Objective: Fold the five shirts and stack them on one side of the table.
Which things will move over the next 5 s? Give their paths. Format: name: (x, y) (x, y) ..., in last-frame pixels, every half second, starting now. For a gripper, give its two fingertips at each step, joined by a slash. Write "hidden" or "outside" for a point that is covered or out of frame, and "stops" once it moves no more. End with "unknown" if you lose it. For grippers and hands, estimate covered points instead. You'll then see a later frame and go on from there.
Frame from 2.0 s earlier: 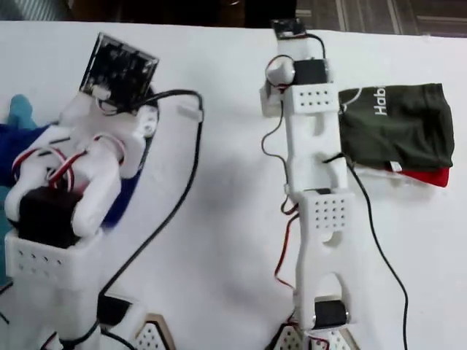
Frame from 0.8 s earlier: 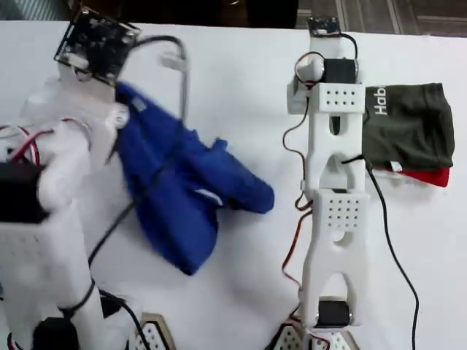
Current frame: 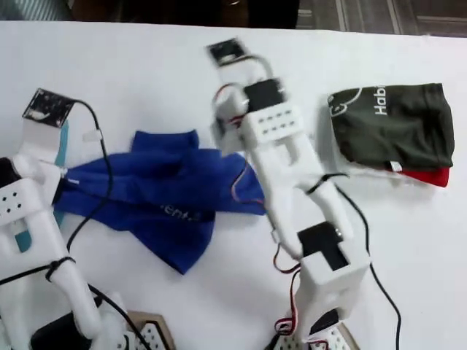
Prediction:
blue T-shirt: (164, 195) (155, 197) (150, 201) (150, 202) (149, 203) (164, 193) (200, 167) (219, 156) stops
left gripper: (58, 178)/(62, 184) (42, 191)/(45, 197) (34, 197)/(38, 203) (34, 197)/(38, 203) (34, 197)/(38, 203) (43, 191)/(48, 197) (85, 160)/(90, 164) (111, 145)/(117, 148) (115, 147)/(120, 151) stops
right gripper: (223, 134)/(238, 129) (221, 147)/(244, 139) (202, 156)/(225, 145) (193, 164)/(209, 156) (184, 171)/(192, 166) (208, 153)/(214, 150) (251, 122)/(258, 119) (274, 107)/(285, 105) (277, 106)/(293, 103) (271, 110)/(292, 105) (268, 114)/(287, 110)

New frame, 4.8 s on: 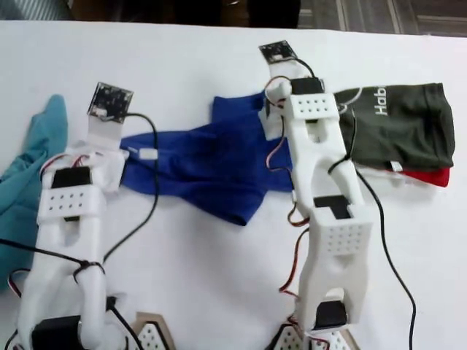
blue T-shirt: (221, 158) (221, 158) (221, 158) (221, 158) (221, 158) (221, 158) (221, 158) (218, 146) (211, 131) (207, 128) (210, 140)
left gripper: (115, 147)/(120, 150) (115, 147)/(120, 150) (115, 147)/(120, 150) (115, 147)/(120, 150) (115, 147)/(120, 150) (115, 147)/(120, 150) (115, 147)/(120, 150) (103, 124)/(109, 127) (85, 95)/(92, 98) (68, 78)/(75, 81) (60, 80)/(68, 83)
right gripper: (268, 112)/(288, 108) (268, 117)/(286, 112) (269, 117)/(278, 115) (268, 114)/(283, 111) (257, 116)/(276, 110) (261, 112)/(274, 108) (265, 109)/(273, 106) (287, 86)/(294, 84) (312, 62)/(320, 61) (335, 58)/(346, 56) (358, 75)/(371, 72)

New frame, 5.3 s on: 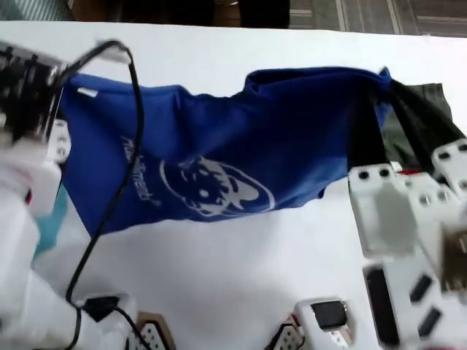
blue T-shirt: (212, 148) (229, 192) (235, 248) (230, 236) (223, 182) (219, 153) (218, 161) (218, 169) (218, 175) (219, 180) (220, 184)
left gripper: (55, 81)/(63, 84) (36, 137)/(48, 141) (27, 174)/(41, 178) (39, 154)/(51, 158) (70, 102)/(79, 105) (94, 76)/(102, 79) (108, 90)/(115, 93) (122, 104)/(128, 107) (126, 124)/(132, 127) (123, 149)/(130, 152) (121, 173)/(127, 177)
right gripper: (372, 85)/(387, 82) (406, 143)/(426, 140) (438, 228)/(456, 223) (416, 204)/(429, 199) (356, 98)/(368, 94) (314, 44)/(324, 41) (296, 71)/(305, 69) (279, 98)/(286, 96) (276, 119)/(283, 117) (283, 137)/(290, 135) (290, 155)/(298, 153)

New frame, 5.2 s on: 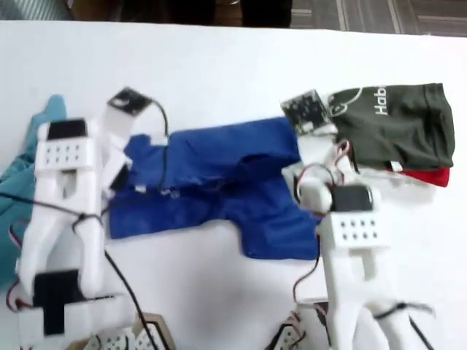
left gripper: (120, 183)/(126, 187) (120, 203)/(127, 207) (120, 222)/(128, 226) (108, 201)/(119, 207) (96, 179)/(111, 188) (110, 160)/(125, 168) (120, 147)/(135, 155) (115, 145)/(129, 151) (110, 143)/(123, 147) (101, 132)/(117, 137) (92, 128)/(108, 134)
right gripper: (293, 163)/(301, 160) (292, 195)/(300, 191) (291, 227)/(299, 223) (292, 212)/(306, 206) (293, 197)/(314, 189) (286, 164)/(307, 157) (281, 140)/(301, 135) (282, 137)/(302, 132) (283, 133)/(302, 130) (281, 130)/(301, 126) (284, 138)/(305, 134)

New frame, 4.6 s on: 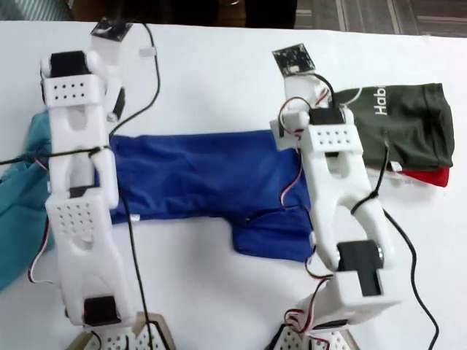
left gripper: (99, 129)/(115, 134) (90, 128)/(107, 134) (95, 154)/(112, 160) (103, 194)/(121, 197) (108, 209)/(126, 211) stops
right gripper: (281, 129)/(301, 125) (285, 141)/(306, 136) (282, 163)/(303, 158) (265, 193)/(285, 185) (259, 203)/(278, 194) (261, 212)/(278, 203) (253, 220)/(269, 209) (238, 229)/(254, 216) (244, 232)/(260, 220) (253, 251)/(268, 237) (256, 257)/(265, 247)

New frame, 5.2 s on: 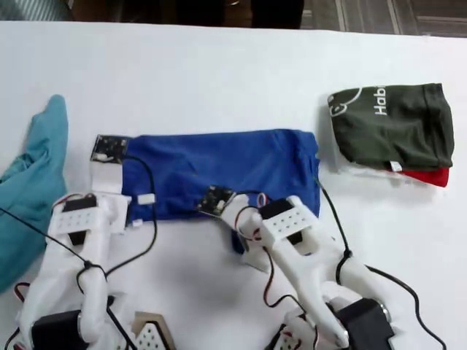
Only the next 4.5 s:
blue T-shirt: (215, 186) (213, 182) (211, 178) (210, 176) (209, 174) stops
right gripper: (255, 254)/(261, 249) (256, 224)/(262, 219) (256, 193)/(262, 189) (257, 178)/(263, 174) (258, 167)/(265, 162) (260, 155)/(266, 151) (265, 153)/(273, 147) (272, 153)/(282, 144) (279, 152)/(291, 142) (288, 151)/(301, 140)

